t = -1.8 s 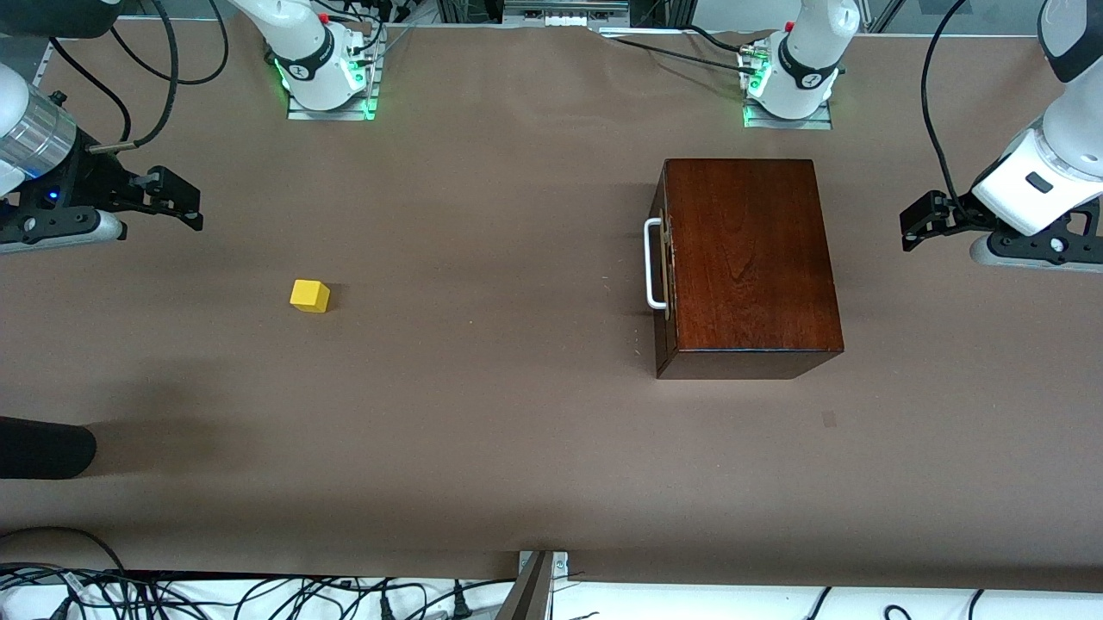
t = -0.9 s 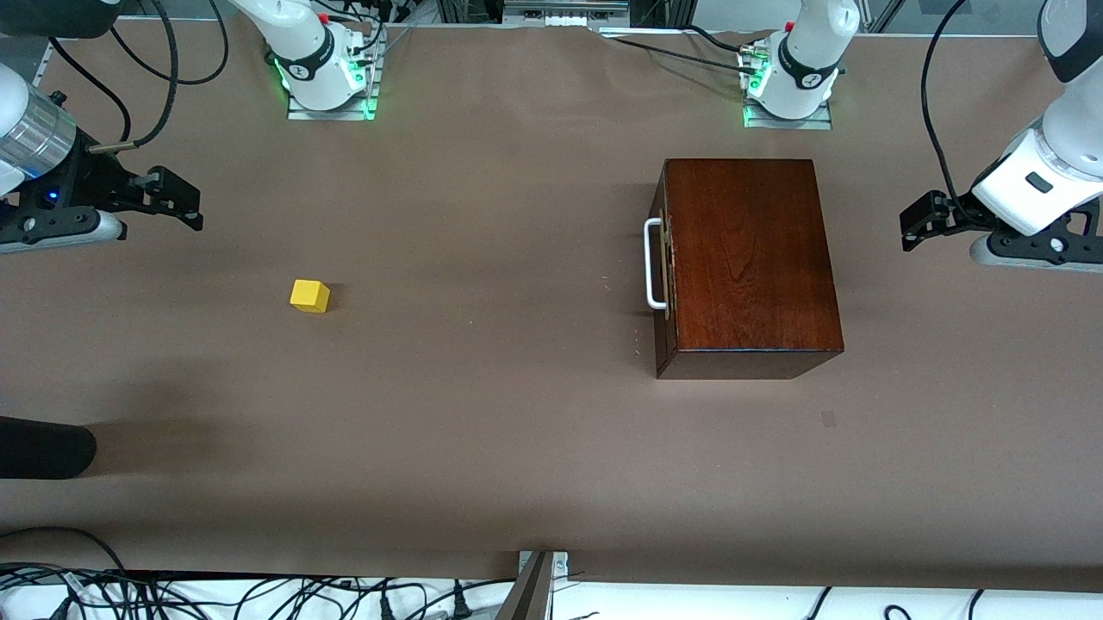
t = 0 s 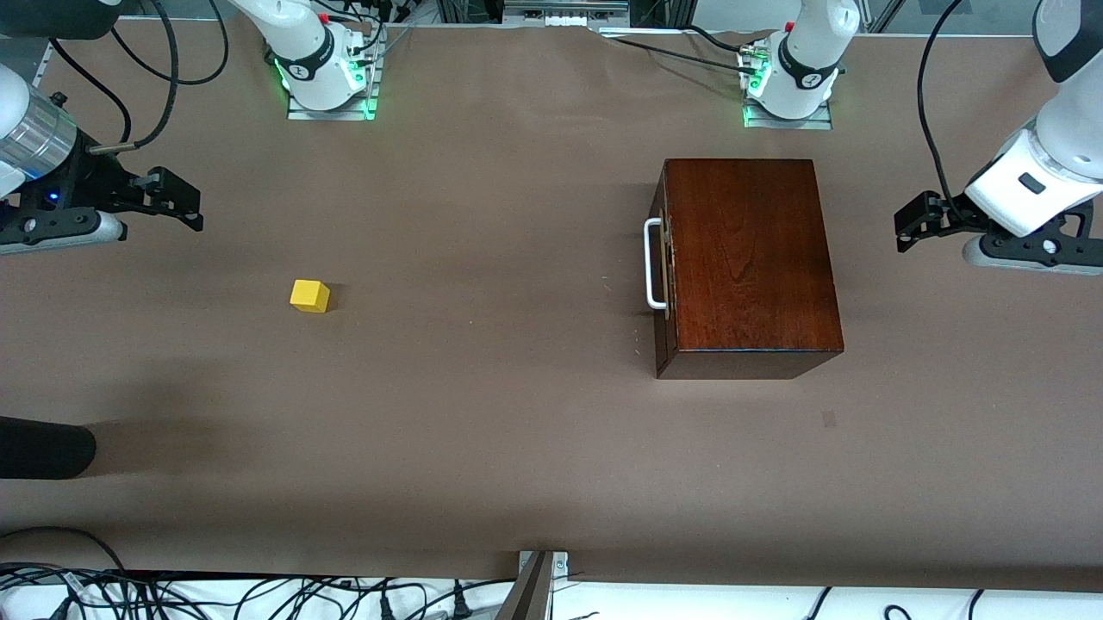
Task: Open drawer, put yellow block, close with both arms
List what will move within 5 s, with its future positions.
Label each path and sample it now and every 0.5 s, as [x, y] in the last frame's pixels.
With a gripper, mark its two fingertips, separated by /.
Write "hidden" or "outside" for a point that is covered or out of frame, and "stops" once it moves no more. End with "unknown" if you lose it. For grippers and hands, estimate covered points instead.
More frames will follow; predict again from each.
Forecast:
wooden drawer with white handle: [736, 265] [736, 265] [736, 265] [736, 265] [736, 265] [736, 265] [736, 265] [726, 265] [695, 265] [674, 265] [672, 265]
robot's left gripper: [902, 244]/[974, 251] [803, 219]/[870, 229] [679, 237]/[737, 246] [599, 242]/[652, 246] [596, 245]/[646, 246] [603, 247]/[652, 247] [600, 262]/[647, 261] [591, 265]/[639, 262] [545, 261]/[593, 259] [531, 259]/[580, 258] [556, 241]/[610, 238]
robot's right gripper: [127, 234]/[197, 226] [127, 234]/[197, 226] [127, 235]/[197, 227] [127, 235]/[197, 227] [127, 235]/[197, 227] [132, 237]/[202, 229] [150, 248]/[217, 239] [182, 266]/[243, 264] [231, 294]/[284, 297] [263, 291]/[309, 296] [276, 284]/[319, 290]

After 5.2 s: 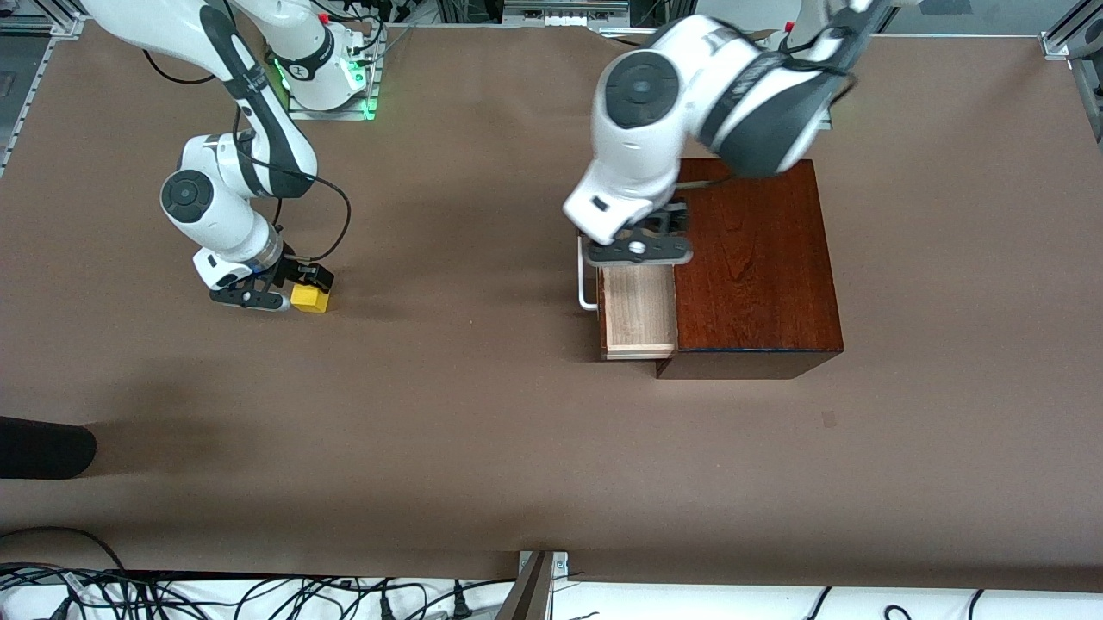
yellow block: [310, 296] [310, 296] [310, 296] [317, 295] [374, 285] [496, 241] [602, 194] [633, 199] [625, 210] [622, 225] [622, 236]
robot's left gripper: [606, 239]/[665, 237] [740, 245]/[805, 251] [874, 246]/[946, 260] [939, 250]/[1010, 260] [948, 219]/[1018, 225] [945, 216]/[1014, 223] [944, 217]/[1013, 222] [943, 217]/[1013, 222] [938, 215]/[1007, 222] [919, 210]/[988, 218] [901, 203]/[970, 213]
robot's right gripper: [281, 285]/[324, 291] [287, 293]/[328, 298] [296, 298]/[321, 301] [294, 297]/[320, 298] [352, 293]/[381, 286] [480, 248]/[505, 230] [590, 209]/[603, 184] [637, 209]/[638, 185] [628, 227]/[624, 203] [626, 239]/[622, 215] [625, 252]/[622, 228]

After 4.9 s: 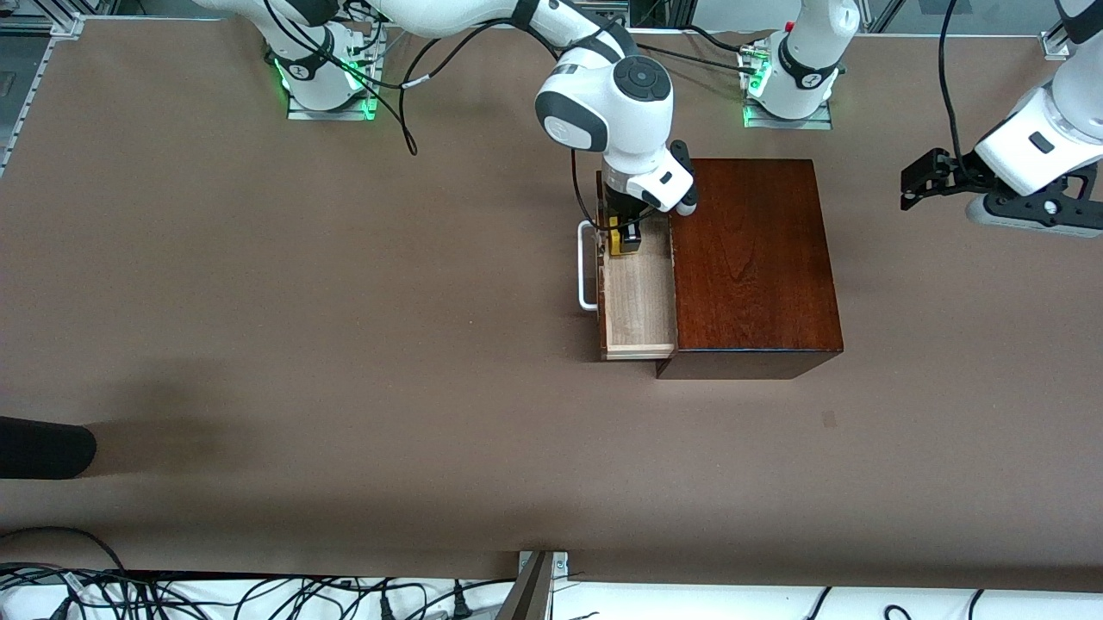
robot's left gripper: [906, 203]/[975, 213] [891, 200]/[961, 210] [888, 198]/[958, 208] [889, 198]/[959, 207] [889, 196]/[959, 204] [826, 185]/[888, 204] [653, 147]/[694, 186] [568, 159]/[594, 208] [547, 218]/[551, 264] [577, 230]/[576, 273] [586, 230]/[582, 274]
robot's right gripper: [625, 251]/[622, 227] [625, 253]/[622, 229] [622, 258]/[617, 220] [615, 239]/[613, 193] [485, 300]/[510, 246] [305, 303]/[362, 250] [187, 281]/[254, 247] [140, 243]/[207, 225] [126, 239]/[194, 223] [117, 237]/[187, 221] [113, 235]/[184, 219]

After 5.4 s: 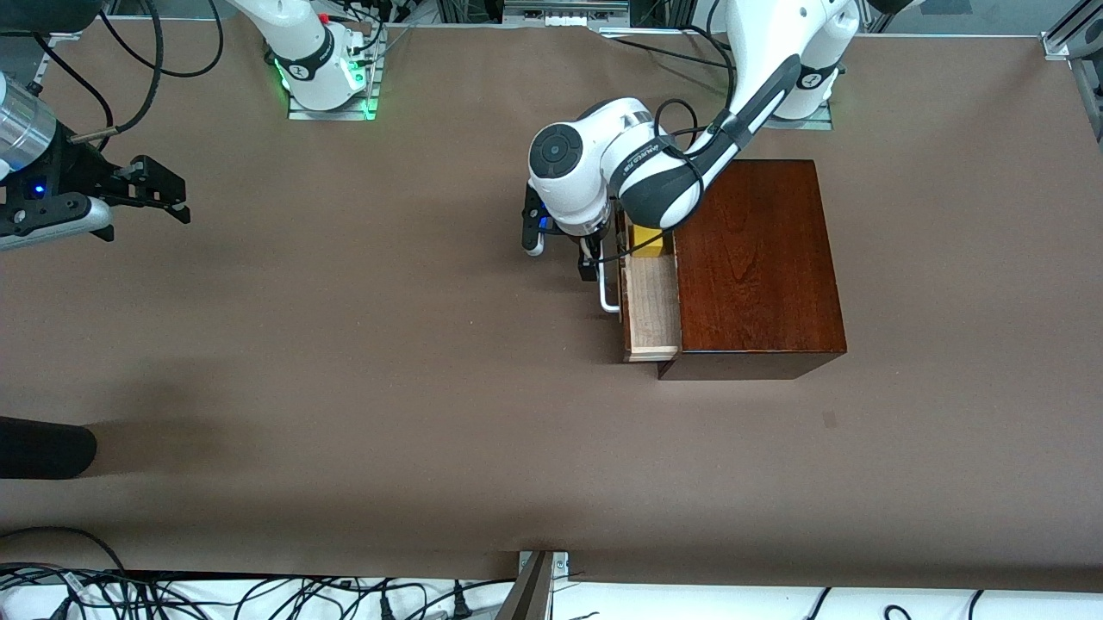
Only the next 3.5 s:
wooden drawer with white handle: [695, 267] [710, 266] [725, 266] [736, 265] stops
robot's left gripper: [598, 229]/[596, 274] [636, 236]/[639, 282] [639, 240]/[642, 286] [626, 204]/[644, 256] [777, 238]/[825, 287] [868, 263]/[940, 301] [917, 270]/[994, 290] [943, 243]/[1014, 247]

